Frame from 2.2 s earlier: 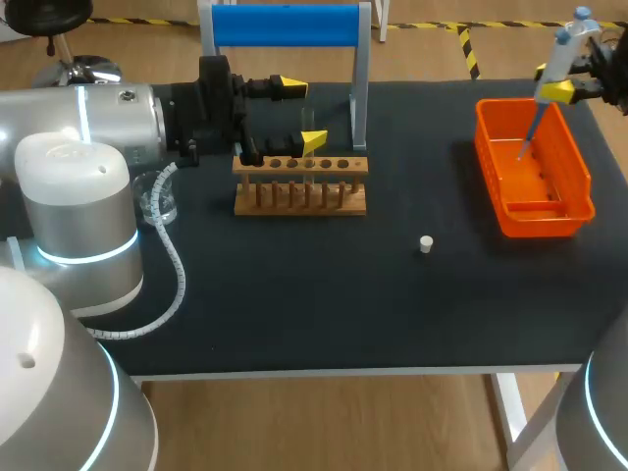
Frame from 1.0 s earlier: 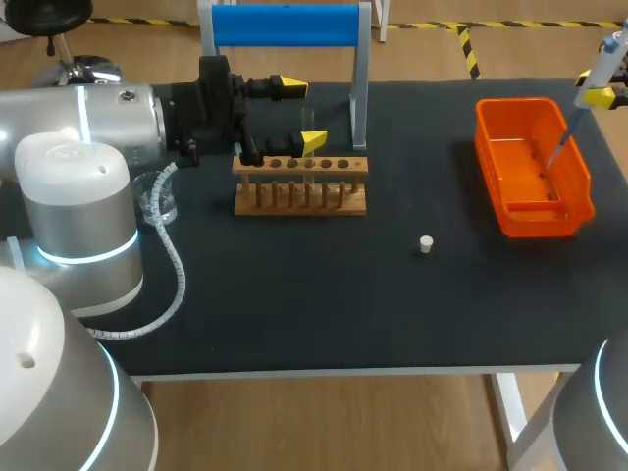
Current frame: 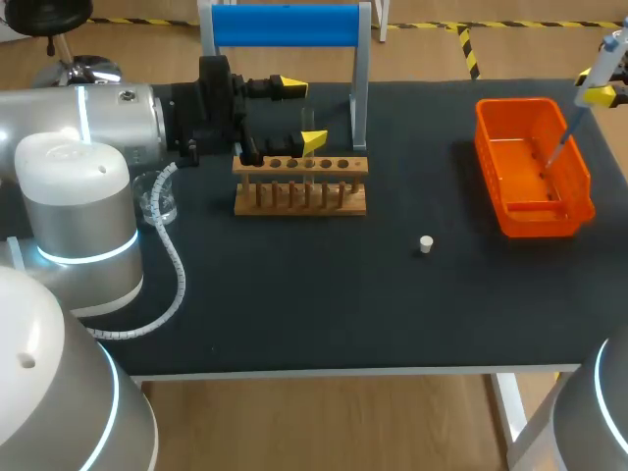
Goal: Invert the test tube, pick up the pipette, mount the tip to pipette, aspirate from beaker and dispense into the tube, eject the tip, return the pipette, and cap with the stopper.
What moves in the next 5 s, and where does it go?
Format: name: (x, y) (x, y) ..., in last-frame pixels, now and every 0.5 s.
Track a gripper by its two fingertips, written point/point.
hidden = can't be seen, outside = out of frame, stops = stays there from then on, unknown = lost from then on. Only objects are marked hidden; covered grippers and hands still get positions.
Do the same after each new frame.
robot's left gripper: (309, 90)/(326, 132) (309, 88)/(326, 130) (363, 57)/(384, 98) (440, 35)/(466, 71) (510, 23)/(540, 57) (542, 30)/(560, 50) (551, 40)/(551, 41) (557, 38)/(557, 38) (581, 24)/(581, 24) (598, 19)/(598, 19) (618, 22)/(618, 22)

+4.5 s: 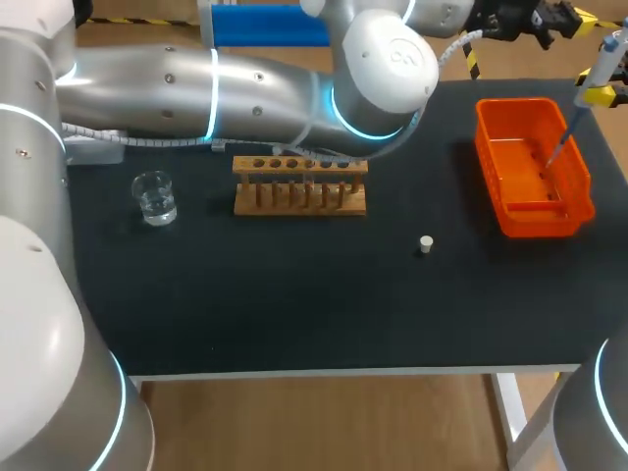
robot's left gripper: (598, 19)/(598, 19) (618, 22)/(618, 22) (620, 23)/(620, 23) (621, 26)/(621, 26) (621, 26)/(621, 26) (619, 31)/(619, 31) (615, 36)/(615, 36) (610, 40)/(610, 40) (606, 49)/(606, 49) (603, 45)/(603, 45) (598, 36)/(598, 36)

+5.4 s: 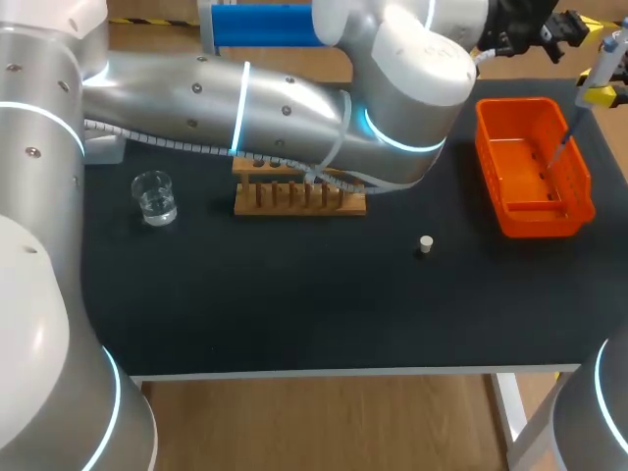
clear pipette tip: (554, 155) (555, 155) (555, 156) (555, 156) (557, 158) (558, 160) (557, 162) (556, 162) (542, 196) stops
robot's left gripper: (604, 26)/(604, 26) (618, 25)/(618, 25) (622, 27)/(622, 27) (624, 29)/(624, 29) (619, 35)/(619, 35) (617, 38)/(617, 38) (616, 42)/(616, 42) (617, 43)/(617, 43) (616, 46)/(616, 46) (617, 30)/(617, 30) (616, 6)/(623, 15)

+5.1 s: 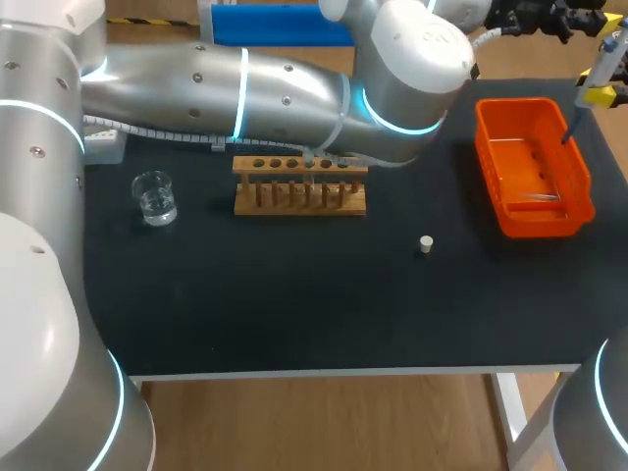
white and blue pipette: (599, 76) (599, 76) (599, 76) (599, 76) (599, 76) (599, 76) (599, 76) (599, 76) (599, 76) (595, 78) (580, 87)
robot's left gripper: (614, 0)/(624, 15) outside/(603, 14) outside/(548, 32) (459, 40)/(479, 72) (406, 73)/(425, 107) (371, 84)/(387, 120) (370, 90)/(385, 128) stops
robot's right gripper: (583, 92)/(577, 81) (583, 92)/(577, 81) (583, 92)/(577, 81) (583, 92)/(577, 81) (583, 92)/(577, 81) (583, 92)/(577, 81) (583, 92)/(577, 81) (583, 92)/(577, 81) (583, 92)/(577, 81) (583, 92)/(577, 81) (563, 106)/(556, 95)

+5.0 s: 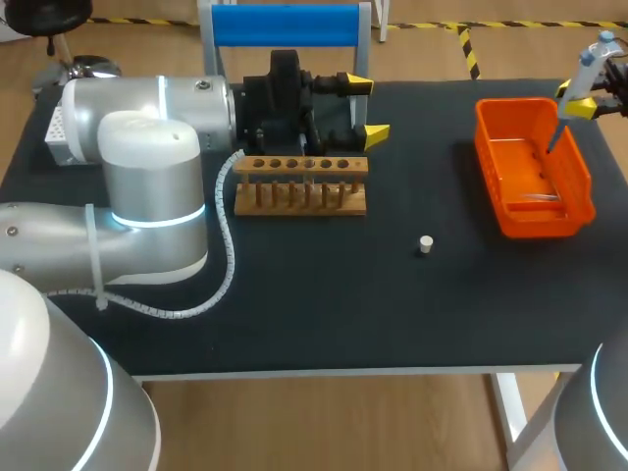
white and blue pipette: (580, 87) (532, 104) (478, 108) (433, 117) (402, 121) (383, 120) (375, 119) stops
robot's left gripper: (374, 88)/(388, 127) (374, 87)/(388, 126) (374, 87)/(388, 126) (374, 87)/(388, 126) (374, 87)/(388, 126) (374, 87)/(388, 126) (374, 87)/(388, 126) (377, 96)/(385, 117) (379, 101)/(383, 112) stops
robot's right gripper: (563, 106)/(556, 95) (513, 125)/(508, 114) (457, 127)/(453, 116) (414, 138)/(410, 127) (383, 141)/(379, 130) (366, 139)/(361, 128) (356, 138)/(352, 127) (354, 139)/(350, 128) (353, 141)/(349, 129) (364, 152)/(350, 112) (382, 148)/(367, 107)

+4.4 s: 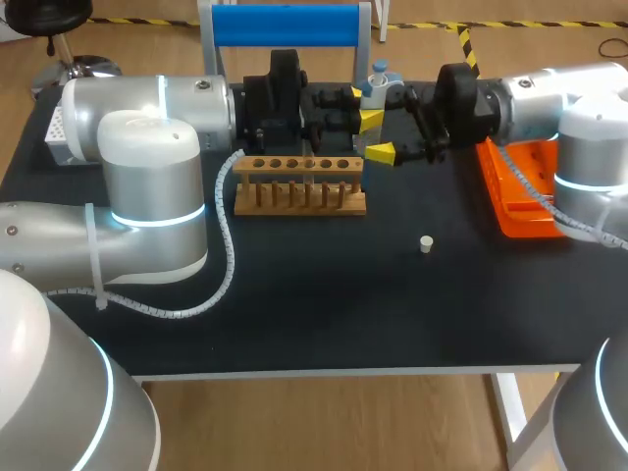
white and blue pipette: (372, 120) (372, 120) (372, 120) (372, 120) (372, 120) (372, 120) (372, 120) (372, 120) (372, 120) (372, 120) (355, 114)
robot's left gripper: (379, 101)/(383, 112) (379, 101)/(383, 112) (379, 101)/(383, 112) (379, 101)/(383, 112) (379, 101)/(383, 112) (379, 101)/(383, 112) (379, 101)/(383, 112) (379, 101)/(383, 112) (379, 101)/(383, 112) (379, 101)/(383, 112) (367, 98)/(372, 108)
robot's right gripper: (361, 150)/(348, 114) (376, 150)/(362, 109) (406, 135)/(397, 96) (412, 78)/(414, 40) (369, 49)/(377, 14) (344, 50)/(355, 16) (335, 58)/(348, 25) (332, 66)/(344, 33) stops

